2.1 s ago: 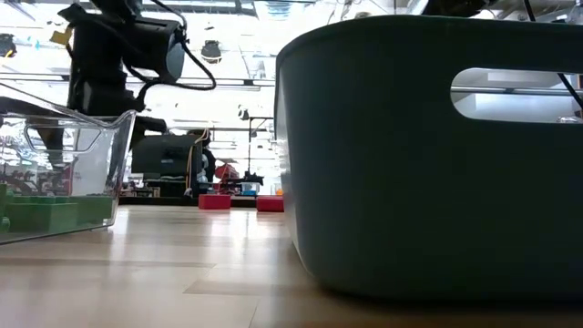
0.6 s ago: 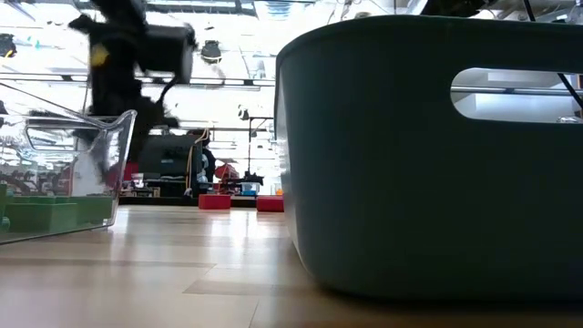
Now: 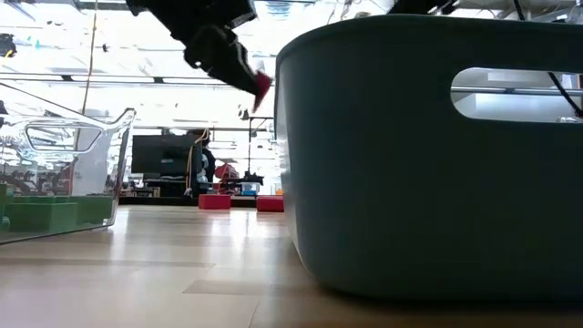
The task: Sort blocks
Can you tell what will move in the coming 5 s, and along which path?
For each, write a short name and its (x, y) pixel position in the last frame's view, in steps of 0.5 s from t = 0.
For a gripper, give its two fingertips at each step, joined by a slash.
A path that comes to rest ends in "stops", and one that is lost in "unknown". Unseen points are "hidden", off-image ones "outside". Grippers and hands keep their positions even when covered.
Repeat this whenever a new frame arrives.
red block: (261, 91) (282, 43) (294, 14) (293, 14) (292, 15) (295, 14) (331, 9) (403, 7) hidden hidden hidden
robot's left gripper: (263, 94)/(261, 96) (294, 30)/(294, 24) (294, 15)/(293, 6) (294, 10)/(293, 2) (294, 10)/(293, 1) (293, 12)/(292, 4) (279, 69)/(279, 62) (266, 72)/(268, 67) (272, 57)/(276, 58) (265, 92)/(267, 97) (264, 97)/(264, 102)
robot's right gripper: (373, 38)/(381, 38) outside outside outside outside/(271, 2) outside outside (411, 17)/(409, 27) (434, 28)/(429, 37) (430, 103)/(436, 104) (456, 175)/(464, 174)

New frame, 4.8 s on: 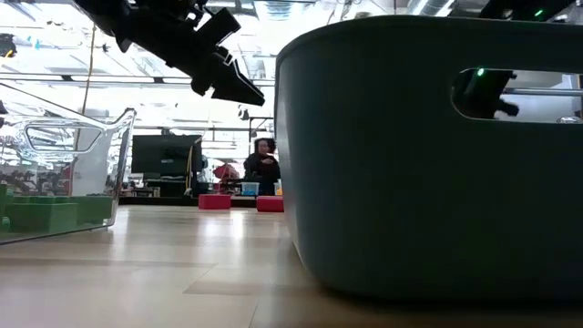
robot's left gripper: (263, 97)/(264, 103) (264, 102)/(261, 106) (264, 105)/(260, 109) (263, 107)/(259, 110) (262, 110)/(257, 113) (261, 112)/(255, 114) (258, 117)/(251, 119) (258, 116)/(252, 117) (255, 120)/(249, 118) (255, 115)/(248, 110) (248, 118)/(241, 112)
robot's right gripper: (449, 149)/(457, 149) (462, 199)/(470, 198) (445, 182)/(462, 181) (446, 176)/(462, 173) (452, 178)/(466, 173) (466, 174)/(473, 171) (445, 161)/(445, 161) (405, 138)/(407, 138) (502, 147)/(500, 148) (557, 162)/(520, 166) (527, 152)/(514, 155)

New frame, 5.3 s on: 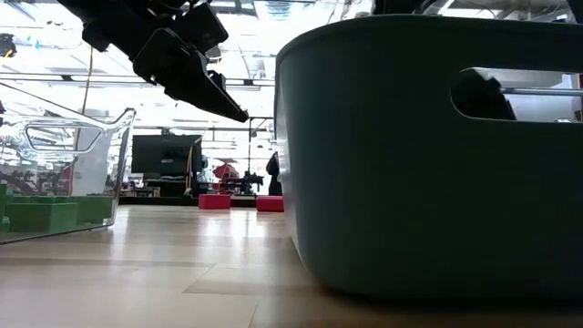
robot's left gripper: (246, 119)/(238, 114) (236, 131)/(221, 131) (238, 128)/(221, 132) (236, 131)/(218, 135) (237, 129)/(220, 133) (237, 130)/(220, 134) (237, 130)/(219, 134) (237, 130)/(220, 134) (236, 131)/(219, 134) (234, 134)/(217, 137) (229, 139)/(211, 142)
robot's right gripper: (530, 161)/(532, 159) (552, 192)/(553, 184) outside outside outside (546, 231)/(558, 222) (480, 214)/(498, 211) (467, 207)/(479, 203) (503, 229)/(497, 218) (497, 229)/(491, 223) (481, 195)/(477, 192)

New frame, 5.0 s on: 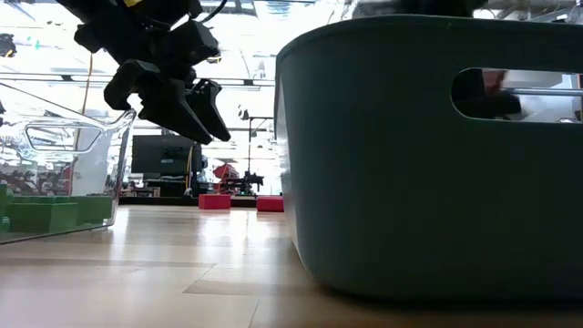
robot's left gripper: (229, 139)/(211, 142) (225, 142)/(207, 146) (230, 137)/(212, 142) (230, 137)/(212, 142) (230, 137)/(212, 141) (238, 129)/(223, 131) (235, 132)/(223, 130) (237, 127)/(229, 124) (245, 126)/(245, 126) (234, 138)/(232, 142) (224, 156)/(220, 163)
robot's right gripper: (481, 195)/(477, 192) (487, 94)/(482, 95) outside outside outside outside (544, 92)/(554, 97) (402, 77)/(412, 83) (317, 98)/(324, 103) (273, 156)/(281, 158) (260, 177)/(271, 179)

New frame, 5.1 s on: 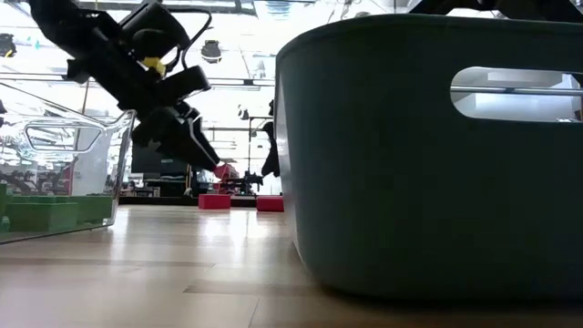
red block: (272, 204) (272, 204) (272, 204) (275, 204) (278, 204) (276, 204) (273, 204) (274, 204) (275, 202) (277, 192) hidden
robot's left gripper: (220, 162)/(216, 168) (217, 166)/(212, 173) (215, 151)/(211, 156) (207, 149)/(203, 153) (207, 149)/(203, 153) (207, 149)/(203, 153) (206, 150)/(201, 155) (206, 150)/(201, 154) (206, 151)/(201, 155) (205, 152)/(200, 156) (201, 156)/(195, 161)
robot's right gripper: (260, 176)/(272, 178) (266, 183)/(280, 183) (260, 189)/(275, 188) (266, 202)/(280, 200) (268, 205)/(283, 203) (279, 208)/(293, 206) (278, 207)/(291, 204) (267, 207)/(284, 205) (277, 214)/(285, 213) (281, 189)/(288, 188) (337, 119)/(341, 117)

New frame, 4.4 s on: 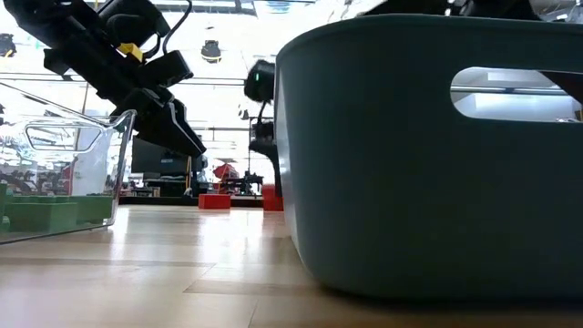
robot's right gripper: (279, 202)/(286, 201) (325, 133)/(329, 131) (410, 127)/(415, 123) (454, 165)/(461, 163) (461, 195)/(471, 192) (432, 163)/(446, 161) (322, 132)/(331, 134) (300, 189)/(307, 188) (299, 188)/(307, 187) (309, 213)/(316, 210) (314, 213)/(316, 212)

